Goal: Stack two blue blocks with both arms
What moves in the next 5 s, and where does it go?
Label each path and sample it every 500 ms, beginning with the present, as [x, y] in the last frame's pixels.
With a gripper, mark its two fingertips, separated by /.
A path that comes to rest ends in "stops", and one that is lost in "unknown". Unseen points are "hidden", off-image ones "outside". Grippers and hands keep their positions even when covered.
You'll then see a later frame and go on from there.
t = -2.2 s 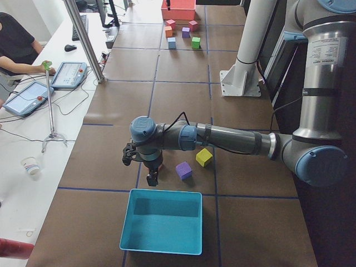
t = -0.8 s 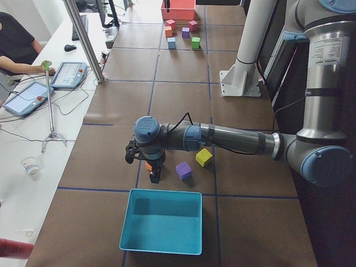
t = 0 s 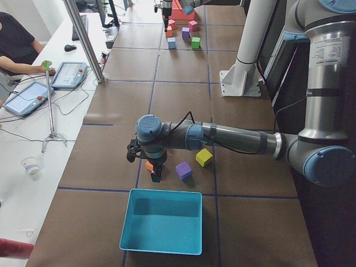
light blue block: [172, 43] [172, 43] [171, 44] [169, 46] [168, 52] [170, 68] [173, 76] [174, 78] stops
robot's left gripper: [160, 179]/[163, 160] [160, 179]/[163, 160] [160, 179]/[163, 160] [160, 179]/[163, 160] [160, 178]/[163, 159] [159, 176]/[163, 157] [159, 175]/[163, 157] [159, 175]/[163, 157] [159, 175]/[163, 156] [159, 175]/[163, 156] [159, 164]/[166, 148]
robot's right gripper: [165, 32]/[166, 27] [170, 40]/[169, 35] [172, 45]/[171, 39] [170, 46]/[170, 42] [167, 53]/[167, 50] [170, 72]/[171, 68] [173, 79]/[174, 75] [175, 80]/[176, 76] [175, 81]/[176, 77] [176, 81]/[177, 75] [175, 59]/[177, 53]

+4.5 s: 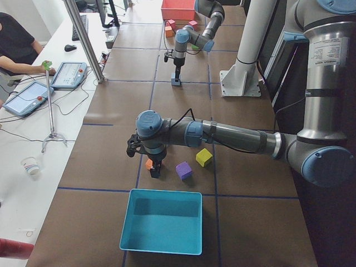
light blue block: hidden hidden hidden [164, 140] [164, 140] [164, 140] [165, 140] [164, 140] [164, 131] [167, 110] [170, 89]
robot's left gripper: [159, 175]/[163, 156] [159, 165]/[165, 148] [159, 150]/[167, 136] [157, 144]/[166, 132] [158, 144]/[166, 132] [158, 145]/[166, 134] [160, 146]/[168, 135] [161, 146]/[168, 136] [158, 135]/[162, 129] [161, 100]/[163, 94] [168, 81]/[170, 76]
robot's right gripper: [176, 82]/[177, 75] [175, 60]/[177, 55] [173, 43]/[175, 38] [174, 38]/[175, 33] stops

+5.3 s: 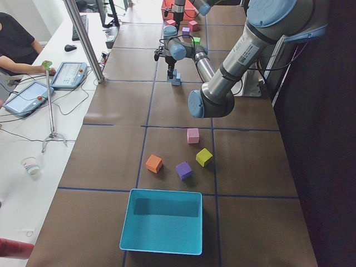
robot's left gripper: [171, 79]/[172, 74] [173, 75]/[173, 71] [174, 75]/[174, 71] [174, 75]/[174, 71] [174, 75]/[175, 71] [174, 76]/[175, 71] [175, 76]/[176, 71] [176, 76]/[177, 71] [176, 75]/[177, 67] [177, 71]/[180, 62] [173, 87]/[179, 78]

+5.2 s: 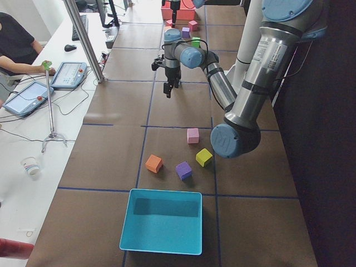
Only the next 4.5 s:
robot's left gripper: [169, 98]/[176, 89] [152, 136]/[161, 124] [140, 162]/[150, 145] [145, 168]/[152, 150] [144, 176]/[151, 158] [151, 184]/[156, 164] [151, 184]/[156, 165] [150, 182]/[156, 163] [154, 182]/[159, 162] [157, 185]/[162, 166]
robot's right gripper: [173, 28]/[173, 23] [173, 16]/[173, 12] [177, 12]/[176, 8] [177, 10]/[176, 6] [177, 10]/[176, 6] [175, 5]/[173, 1] [172, 4]/[171, 0] [169, 5]/[168, 1] [169, 5]/[168, 1] outside

